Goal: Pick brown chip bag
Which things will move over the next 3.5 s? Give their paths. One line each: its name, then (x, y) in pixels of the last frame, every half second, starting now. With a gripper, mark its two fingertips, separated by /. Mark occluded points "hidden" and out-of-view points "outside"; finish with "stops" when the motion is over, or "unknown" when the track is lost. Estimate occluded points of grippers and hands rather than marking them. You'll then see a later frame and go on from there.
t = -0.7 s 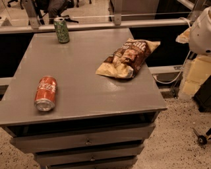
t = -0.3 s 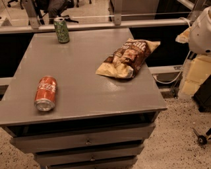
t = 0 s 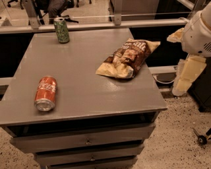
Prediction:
brown chip bag: (127, 59) (127, 59) (127, 59) (126, 59) (125, 58) (123, 54) (121, 47) (119, 40)
robot gripper: (176, 94)/(168, 39) (160, 87)/(150, 37) (146, 80)/(136, 34) (134, 75)/(127, 34) (128, 75)/(124, 42) (126, 67)/(121, 46) (122, 55)/(118, 39) (119, 46)/(116, 31)

